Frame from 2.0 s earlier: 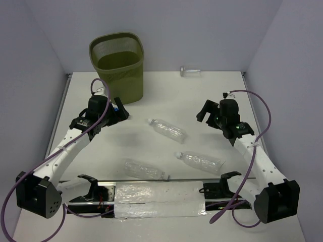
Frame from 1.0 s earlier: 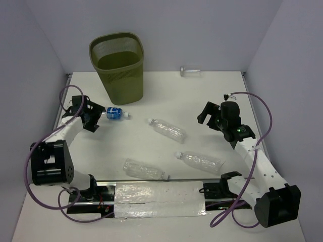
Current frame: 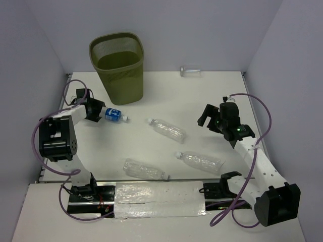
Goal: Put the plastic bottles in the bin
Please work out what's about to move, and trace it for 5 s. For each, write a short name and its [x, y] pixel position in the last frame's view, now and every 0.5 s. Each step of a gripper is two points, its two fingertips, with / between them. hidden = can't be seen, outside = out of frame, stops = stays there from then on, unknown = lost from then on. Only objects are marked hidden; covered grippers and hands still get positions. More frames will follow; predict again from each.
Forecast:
blue-label plastic bottle: [113, 115] [93, 79] [97, 35] [116, 56] [127, 73] stops
clear plastic bottle: [145, 170] [145, 170] [145, 170] [145, 170] [145, 170] [145, 170] [145, 170] [144, 169] [146, 135] [151, 125] [147, 126]
robot's left gripper: [100, 116]/[104, 106] [75, 69]/[84, 61] [79, 19]/[90, 13] [99, 40]/[113, 33] [113, 71]/[132, 69] [102, 121]/[118, 113] [87, 116]/[101, 104] [87, 116]/[101, 104] [96, 110]/[109, 98] [121, 105]/[131, 95] [131, 113]/[140, 104]
robot's right gripper: [199, 121]/[214, 126] [199, 118]/[214, 124] [199, 115]/[215, 121] [204, 112]/[220, 119] [191, 121]/[208, 124] [156, 149]/[171, 139] [146, 174]/[155, 158] [142, 175]/[148, 165] [142, 147]/[150, 138] [147, 130]/[157, 125] [143, 131]/[154, 126]

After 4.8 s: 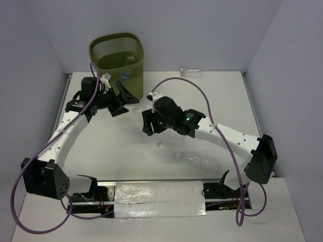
clear plastic bottle: [148, 126] [146, 127] [145, 127] [145, 127] [143, 128] [139, 120] [131, 84] [115, 44] [111, 65] [113, 71] [116, 78]
robot's left gripper: [129, 110]/[138, 101] [133, 113]/[142, 105] [133, 113]/[142, 104] [133, 112]/[143, 104] [133, 118]/[143, 111] [129, 114]/[139, 110] [119, 58]/[132, 56] [90, 25]/[105, 20] [90, 47]/[107, 40] [120, 66]/[139, 65] [104, 96]/[123, 94]
robot's right gripper: [144, 130]/[155, 125] [143, 132]/[153, 127] [141, 132]/[152, 127] [141, 133]/[151, 128] [138, 133]/[149, 128] [134, 132]/[149, 125] [182, 104]/[202, 100] [199, 109]/[220, 111] [188, 116]/[208, 115] [166, 135]/[182, 128] [166, 135]/[180, 126]

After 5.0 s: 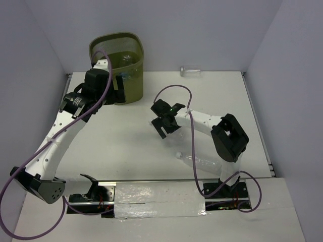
clear plastic bottle: [168, 130] [163, 119] [160, 111] [160, 113] [157, 111] [139, 85] [112, 44] [113, 60] [117, 75] stops
robot's left gripper: [104, 96]/[123, 94] [104, 92]/[122, 88] [130, 91]/[142, 83] [145, 99]/[155, 90] [151, 98]/[155, 95] [132, 52]/[140, 51] [93, 13]/[102, 12] [97, 43]/[112, 40] [114, 49]/[134, 48] [113, 67]/[132, 65] [111, 71]/[130, 69]
robot's right gripper: [166, 135]/[180, 126] [166, 136]/[176, 129] [158, 120]/[168, 116] [159, 122]/[169, 118] [158, 124]/[170, 119] [179, 107]/[198, 102] [196, 111]/[217, 111] [196, 138]/[215, 139] [193, 155]/[210, 159] [176, 160]/[192, 151] [183, 165]/[197, 153]

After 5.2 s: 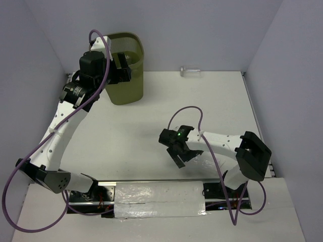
clear plastic bottle: [200, 162] [198, 163] [189, 154] [178, 134] [174, 136] [172, 137] [171, 136] [166, 123] [149, 75] [115, 52] [107, 56]
robot's left gripper: [111, 71]/[130, 69] [111, 72]/[130, 71] [118, 73]/[136, 70] [152, 86]/[163, 81] [157, 101]/[167, 96] [161, 112]/[170, 108] [167, 116]/[173, 115] [163, 107]/[169, 107] [144, 53]/[152, 53] [97, 12]/[107, 10] [95, 40]/[103, 38]
robot's right gripper: [185, 164]/[200, 154] [183, 163]/[197, 154] [178, 150]/[189, 144] [167, 131]/[178, 127] [163, 133]/[173, 129] [162, 133]/[171, 129] [161, 132]/[171, 129] [163, 131]/[177, 127] [212, 109]/[232, 108] [210, 113]/[230, 115] [205, 117]/[225, 118]

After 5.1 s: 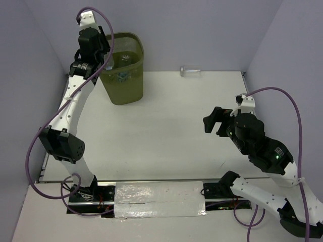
clear plastic bottle: [107, 58] [111, 58] [119, 73] stops
small clear jar with silver lid: [191, 72] [191, 72] [191, 72] [191, 72] [191, 72] [191, 72] [191, 71] [190, 67] [189, 64] [154, 54] [125, 49]
robot's left gripper: [96, 42]/[104, 40] [101, 40]/[109, 39] [101, 42]/[119, 39] [101, 45]/[119, 42] [101, 46]/[120, 43] [99, 44]/[118, 42] [99, 44]/[118, 42] [98, 45]/[117, 42] [92, 50]/[112, 46] [85, 57]/[105, 51] [85, 57]/[104, 50]
robot's right gripper: [204, 118]/[224, 119] [202, 117]/[221, 119] [193, 120]/[212, 121] [188, 95]/[203, 103] [187, 70]/[195, 82] [187, 67]/[191, 80] [189, 63]/[191, 76] [191, 67]/[192, 77] [189, 59]/[194, 69] [132, 37]/[144, 42] [117, 48]/[131, 53]

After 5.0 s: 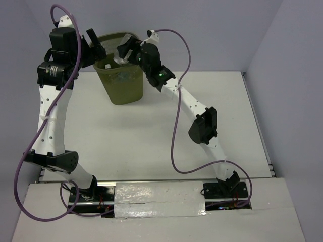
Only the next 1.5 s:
small clear jar with silver lid: [125, 49] [119, 70] [118, 74] [118, 74]
robot's left gripper: [85, 57]/[104, 50] [87, 59]/[105, 52] [95, 63]/[113, 60] [117, 70]/[134, 70]
robot's right gripper: [117, 48]/[131, 53] [121, 38]/[136, 44] [183, 67]/[202, 72] [203, 108]/[222, 113]

